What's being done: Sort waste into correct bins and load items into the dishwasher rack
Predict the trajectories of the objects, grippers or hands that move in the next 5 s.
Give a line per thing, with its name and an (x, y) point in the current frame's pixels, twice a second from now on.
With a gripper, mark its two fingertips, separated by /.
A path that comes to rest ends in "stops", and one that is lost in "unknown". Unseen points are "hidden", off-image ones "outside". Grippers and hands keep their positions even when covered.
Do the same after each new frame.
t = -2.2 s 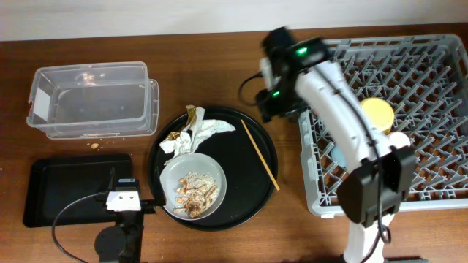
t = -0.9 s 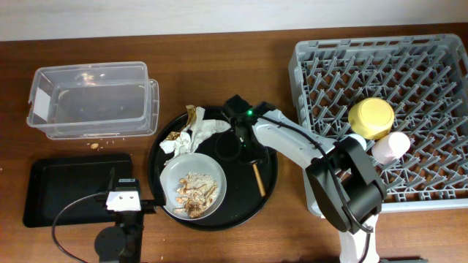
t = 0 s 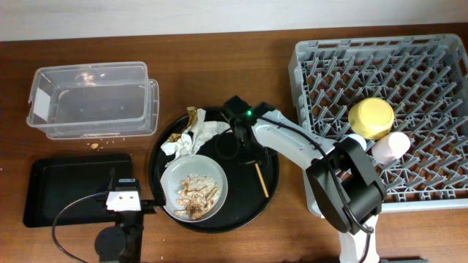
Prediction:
wooden chopstick: (255, 160) (306, 110) (318, 102) (313, 118) (311, 123) stops
robot's left gripper: (115, 169)/(156, 168) (115, 169)/(156, 168) (115, 169)/(156, 168) (115, 169)/(156, 168) (115, 169)/(156, 168) (115, 169)/(156, 168) (119, 168)/(159, 168) (185, 177)/(209, 216) (144, 157)/(182, 164) (182, 146)/(221, 154) (209, 167)/(246, 171)
robot's right gripper: (255, 159)/(255, 159) (307, 97)/(308, 97) (317, 99)/(319, 98) (305, 118)/(325, 115) (328, 114)/(367, 118) (409, 122)/(452, 149) (418, 124)/(459, 152) stops

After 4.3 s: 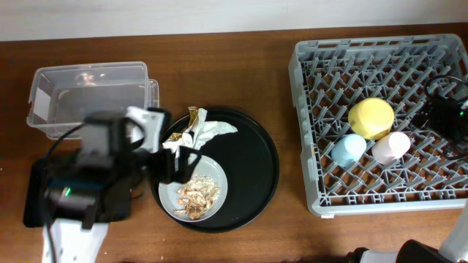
grey plate: (194, 188) (194, 188) (194, 188) (194, 188) (194, 188) (192, 187) (190, 187) (186, 192) (176, 187) (134, 173) (110, 171)
food scraps: (197, 197) (197, 197) (197, 197) (197, 197) (197, 197) (196, 195) (194, 195) (190, 200) (179, 196) (138, 182) (110, 182)
robot's left gripper: (163, 147)/(199, 152) (219, 160)/(256, 171) (211, 168)/(245, 163) (216, 174)/(237, 170) (220, 173)/(233, 171) (220, 176)/(228, 174) (221, 180)/(221, 180) (219, 184)/(219, 184) (212, 174)/(212, 174) (162, 152)/(162, 152) (133, 146)/(133, 146)

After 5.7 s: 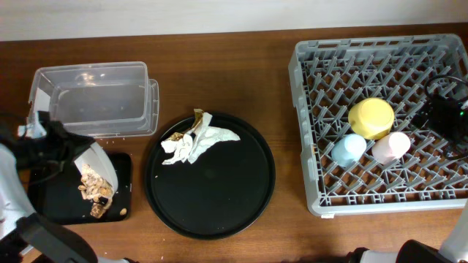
grey plate: (95, 166) (83, 167) (71, 167) (80, 172) (137, 167) (193, 175) (210, 183) (214, 186) stops
food scraps: (96, 191) (91, 195) (87, 199) stops
robot's left gripper: (93, 141)/(93, 141) (69, 143)/(69, 143) (60, 148)/(60, 148) (66, 152)/(66, 152) (147, 143)/(147, 143) (229, 164)/(229, 164) (244, 179)/(244, 179) (237, 182)/(241, 182) (114, 142)/(151, 121) (63, 167)/(96, 132) (64, 167)/(97, 132)
robot's right gripper: (418, 124)/(459, 153) (418, 124)/(459, 153) (418, 124)/(459, 153) (418, 124)/(459, 152) (418, 124)/(459, 153) (418, 124)/(459, 152) (418, 124)/(459, 152) (418, 124)/(459, 153) (418, 124)/(459, 153) (389, 100)/(419, 130) (251, 147)/(288, 146)

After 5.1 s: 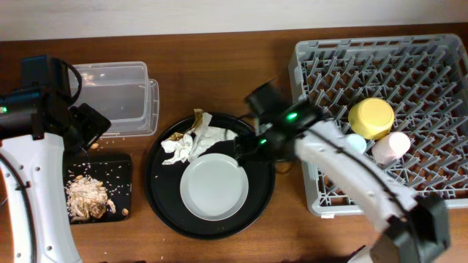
grey plate: (214, 187) (214, 187) (216, 188) (266, 127) (333, 62) (327, 69) (327, 70) (326, 71) (324, 71) (320, 71) (320, 71)
robot's right gripper: (238, 160)/(271, 156) (237, 183)/(258, 180) (249, 185)/(249, 185) (302, 126)/(302, 126) (372, 75)/(372, 75) (360, 78)/(360, 78) (335, 87)/(346, 89) (383, 60)/(393, 65) (353, 65)/(353, 65) (355, 59)/(356, 59) (396, 95)/(446, 117)

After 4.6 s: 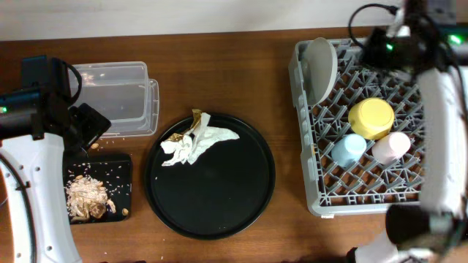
large white napkin: (210, 137) (210, 137) (210, 137) (210, 137) (210, 137) (210, 138) (213, 138) (190, 121) (123, 84) (107, 88) (105, 101)
robot's left gripper: (64, 167)/(97, 132) (64, 167)/(97, 132) (64, 167)/(97, 131) (94, 147)/(122, 112) (180, 121)/(203, 115) (196, 135)/(210, 132) (207, 141)/(207, 141) (199, 107)/(199, 107) (107, 64)/(107, 64) (80, 88)/(104, 61) (155, 126)/(175, 115)
robot's right gripper: (363, 58)/(367, 59) (417, 96)/(466, 122) outside stops

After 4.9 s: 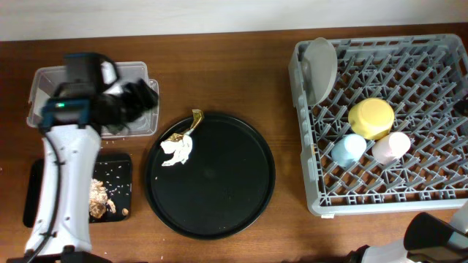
small crumpled white napkin: (177, 149) (177, 149) (177, 149) hidden hidden hidden hidden hidden (89, 113) stops
robot's left gripper: (134, 115)/(158, 97) (176, 142)/(196, 137) (180, 153)/(191, 151) (190, 156)/(190, 156) (157, 118)/(157, 118) (102, 76)/(102, 76) (72, 95)/(101, 71) (131, 98)/(157, 86) (172, 121)/(200, 124) (169, 127)/(194, 132) (168, 126)/(193, 131)

